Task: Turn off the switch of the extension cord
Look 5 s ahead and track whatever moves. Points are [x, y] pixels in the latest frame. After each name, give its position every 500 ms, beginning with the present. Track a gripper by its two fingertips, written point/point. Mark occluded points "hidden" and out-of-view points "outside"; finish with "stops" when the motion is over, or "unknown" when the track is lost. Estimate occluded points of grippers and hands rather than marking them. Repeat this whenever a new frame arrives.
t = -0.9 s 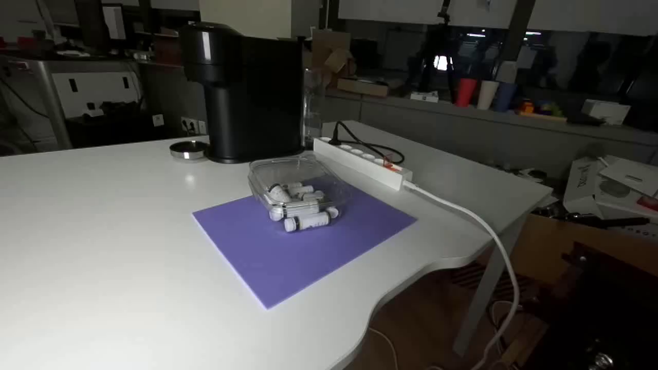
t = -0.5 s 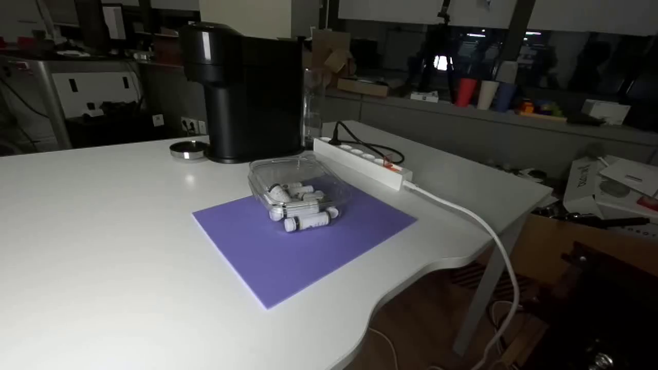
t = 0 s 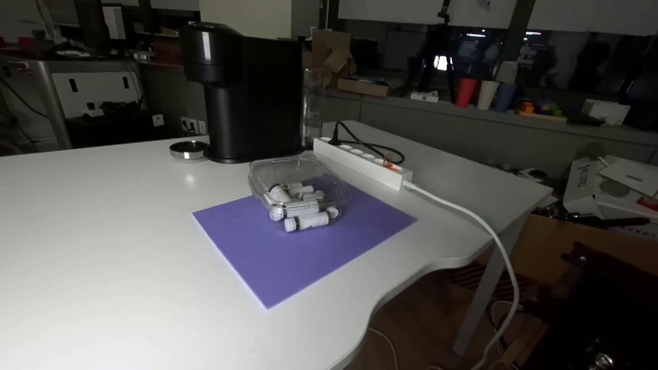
gripper: outside outside [436, 50]/[398, 51] [440, 70]/[405, 74] [433, 79]/[401, 87] [421, 111]/[408, 116] [412, 127]/[412, 127] [410, 138]/[410, 138] [402, 146]/[402, 146] [399, 158]/[399, 158] [398, 161]/[398, 161]

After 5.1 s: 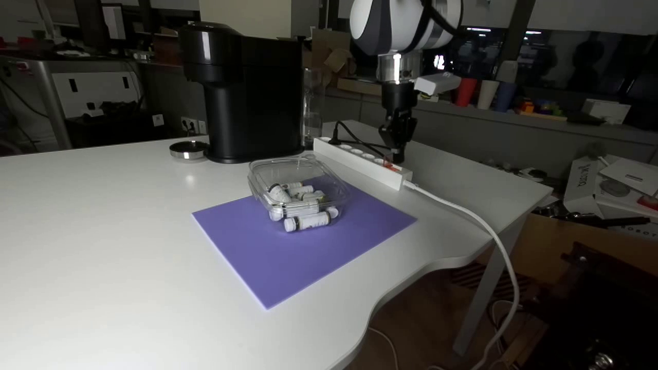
white power strip: [362, 162] [362, 162] [362, 162] [362, 162] [362, 162] [362, 162] [361, 163] [360, 164] [359, 165] [354, 168] [350, 171]
gripper: [398, 161]/[398, 161] [397, 164]/[396, 164] [394, 167]/[394, 167] [393, 167]/[393, 167] [393, 167]/[393, 167] [393, 167]/[392, 167] [392, 167]/[392, 167] [391, 167]/[391, 168] [387, 169]/[386, 169] [373, 178]/[373, 178] [367, 180]/[367, 180]

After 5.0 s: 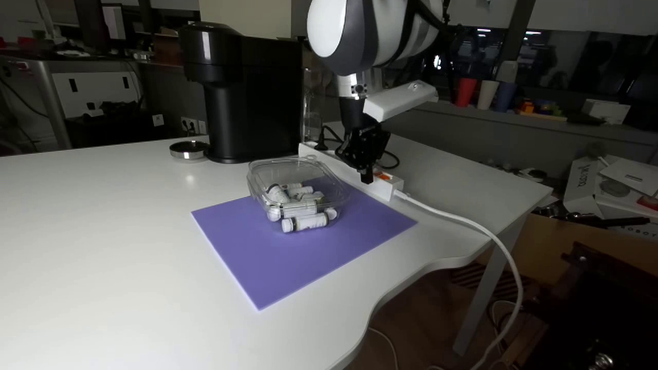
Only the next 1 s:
gripper: [367, 180]/[367, 180] [374, 153]/[371, 154] [399, 112]/[379, 120]

